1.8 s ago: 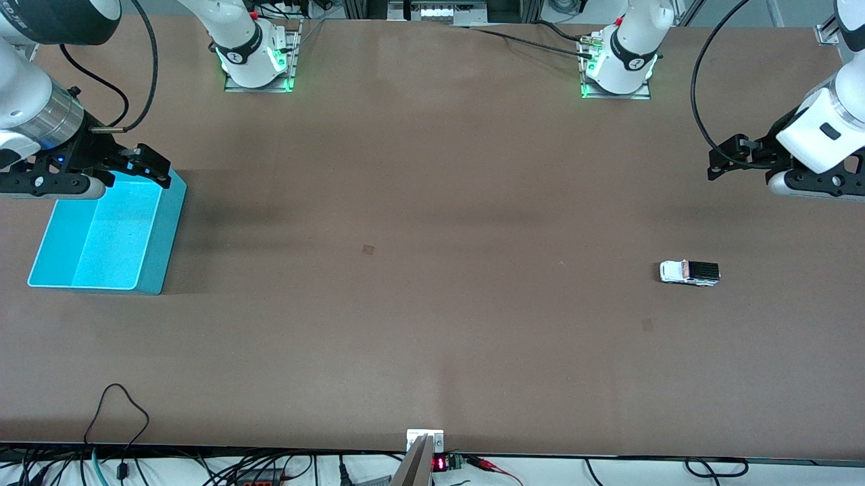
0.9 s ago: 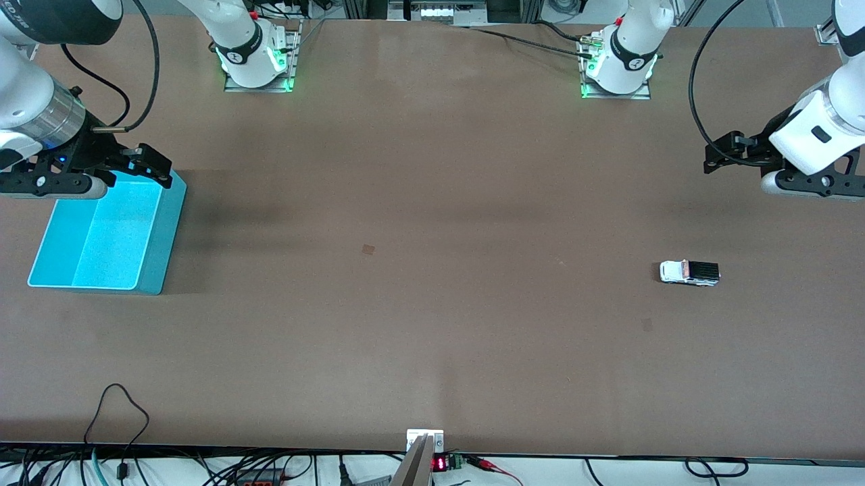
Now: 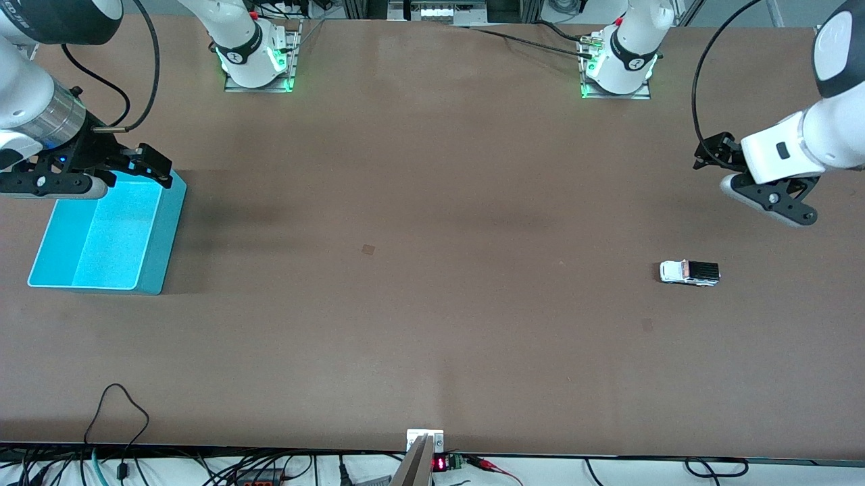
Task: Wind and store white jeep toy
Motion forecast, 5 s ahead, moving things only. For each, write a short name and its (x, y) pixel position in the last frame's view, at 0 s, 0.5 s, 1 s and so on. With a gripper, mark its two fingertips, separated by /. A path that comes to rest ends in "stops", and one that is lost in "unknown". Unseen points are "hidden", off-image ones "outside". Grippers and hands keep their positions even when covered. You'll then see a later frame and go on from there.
white toy jeep with black roof: (689, 273) (689, 273) (689, 273) (689, 273) (689, 273) (689, 273) (688, 273) (716, 270) (745, 267) (764, 265) (769, 265)
robot's left gripper: (699, 165)/(743, 188) (715, 194)/(748, 229) (719, 228)/(736, 265) (709, 254)/(716, 291) (697, 254)/(705, 287) (692, 263)/(696, 282) (692, 263)/(697, 282) (717, 260)/(722, 278) (750, 256)/(756, 274) (772, 255)/(778, 273) (775, 254)/(781, 273)

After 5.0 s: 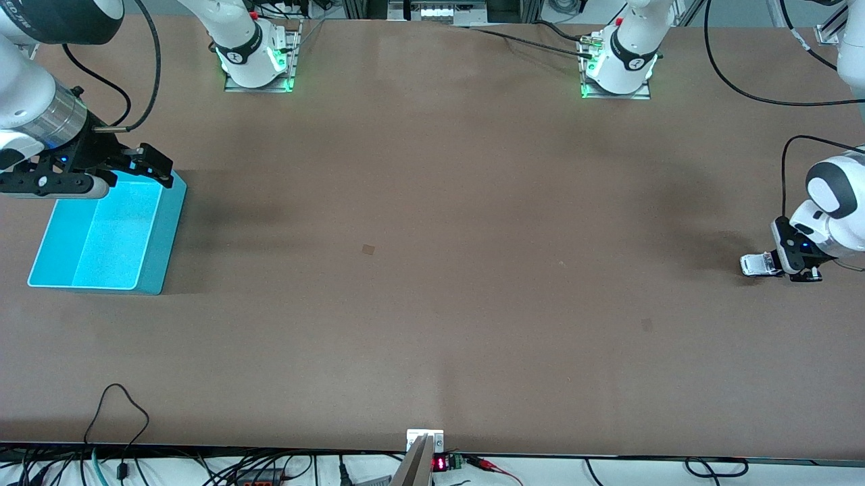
white toy jeep with black roof: (769, 265) (760, 262) (718, 266) (646, 273) (553, 282) (460, 292) (369, 299) (298, 305) (267, 308) (257, 309) (257, 309)
robot's left gripper: (775, 254)/(781, 273) (769, 242)/(775, 276) (773, 243)/(784, 281) (729, 225)/(753, 262) (696, 213)/(736, 243) (682, 205)/(731, 223) (678, 210)/(729, 217) (681, 202)/(733, 207) (691, 196)/(744, 200) (706, 174)/(759, 176) (700, 168)/(753, 171)
robot's right gripper: (117, 183)/(168, 183) (117, 183)/(168, 183) (117, 183)/(168, 183) (117, 183)/(168, 183) (117, 183)/(168, 183) (117, 183)/(168, 183) (117, 183)/(168, 183) (117, 182)/(168, 183) (120, 185)/(170, 185) (146, 211)/(192, 198) (196, 260)/(226, 228)

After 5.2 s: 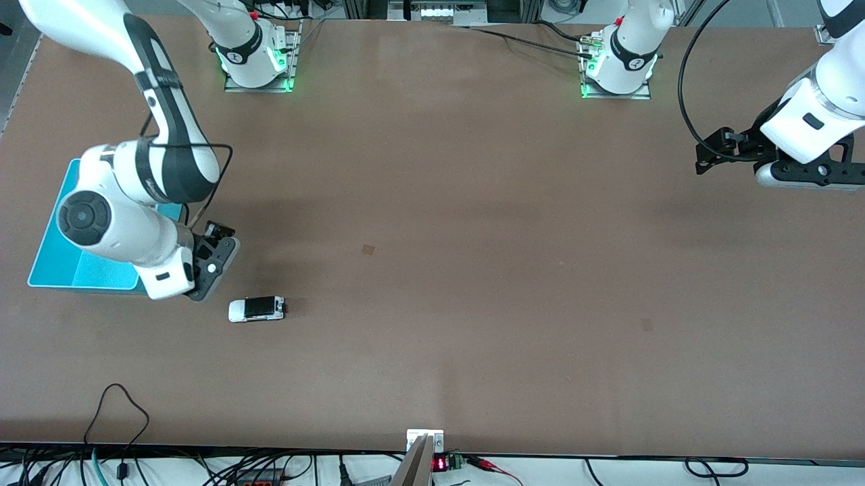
white toy jeep with black roof: (257, 309) (257, 309) (257, 309) (257, 309) (253, 321) (207, 317) (142, 290) (103, 257) (115, 233) (123, 219) (126, 215)
robot's right gripper: (211, 284)/(233, 248) (236, 320)/(245, 283) (248, 329)/(256, 293) (251, 326)/(257, 299) (248, 329)/(254, 310) (193, 323)/(208, 305) (127, 290)/(149, 278) (85, 259)/(109, 254) (95, 231)/(117, 230) (112, 214)/(132, 214) (114, 208)/(134, 209)

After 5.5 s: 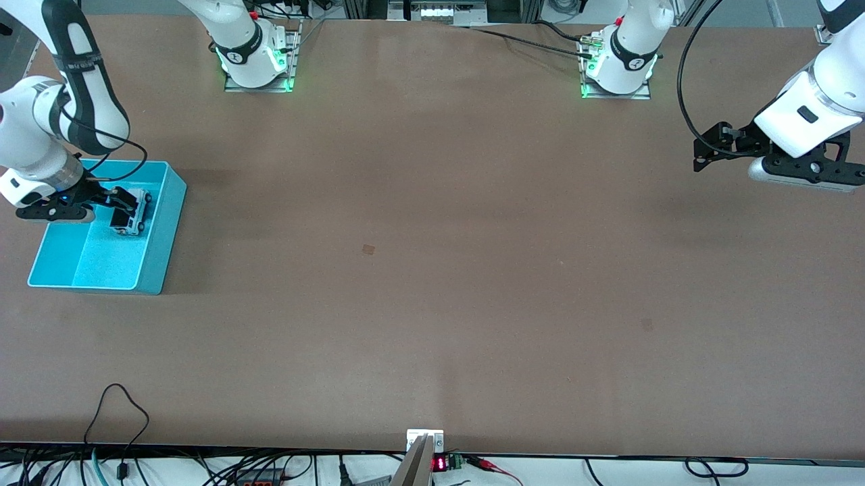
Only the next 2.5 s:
robot's right gripper: (93, 212)/(131, 213) (79, 220)/(123, 215) (70, 229)/(119, 224) (72, 225)/(122, 224) (87, 194)/(137, 194) (88, 154)/(140, 152)

